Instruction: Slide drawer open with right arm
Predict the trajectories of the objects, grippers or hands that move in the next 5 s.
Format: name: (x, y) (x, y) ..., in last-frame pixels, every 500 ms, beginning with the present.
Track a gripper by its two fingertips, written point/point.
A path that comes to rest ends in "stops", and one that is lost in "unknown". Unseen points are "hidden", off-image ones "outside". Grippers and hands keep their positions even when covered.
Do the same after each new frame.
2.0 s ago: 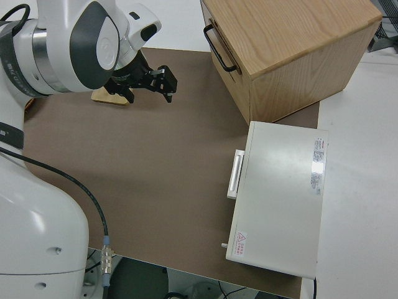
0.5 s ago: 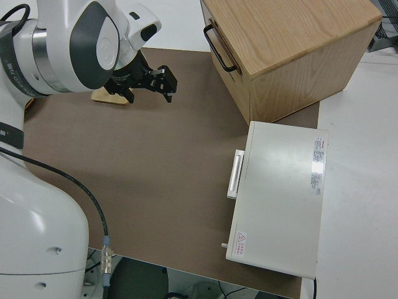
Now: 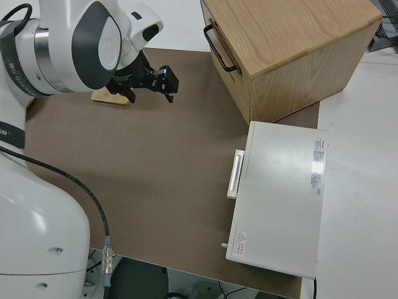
wooden drawer with black handle: (228, 49) (228, 49) (228, 49) (228, 49) (228, 49) (228, 49) (228, 49) (228, 49) (228, 49) (227, 49) (220, 54)
robot's right gripper: (171, 100)/(136, 101) (152, 97)/(120, 98) (147, 82)/(125, 93) (138, 64)/(131, 82) (148, 46)/(152, 66) (177, 31)/(180, 51) (196, 24)/(198, 44) (203, 29)/(205, 46) (213, 29)/(214, 42) (214, 34)/(215, 38) (204, 39)/(204, 42)

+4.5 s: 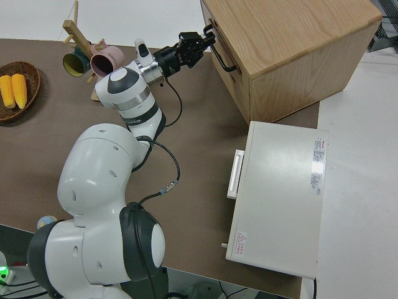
wooden drawer with black handle: (228, 49) (221, 53) (214, 58) (199, 65) (192, 69) (186, 72) (183, 73) stops
small green carton: hidden hidden (225, 65) (201, 77) (187, 83) (178, 88) (172, 92) stops
robot's right gripper: (214, 34)/(215, 38) (205, 38)/(205, 42) (185, 48)/(186, 51) (158, 61)/(159, 64) (141, 70)/(142, 73) (129, 77)/(130, 80) (128, 77)/(129, 81) (120, 70)/(126, 83) (106, 79)/(112, 95) (100, 94)/(95, 108) (112, 95)/(93, 105)

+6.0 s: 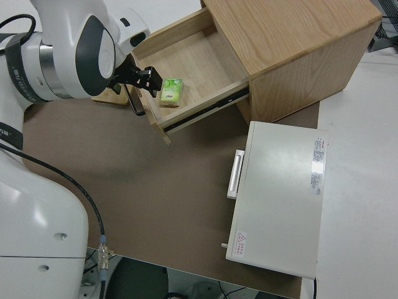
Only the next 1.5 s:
robot's right gripper: (155, 95)/(122, 92) (167, 97)/(133, 93) (170, 100)/(137, 96) (170, 97)/(136, 92)

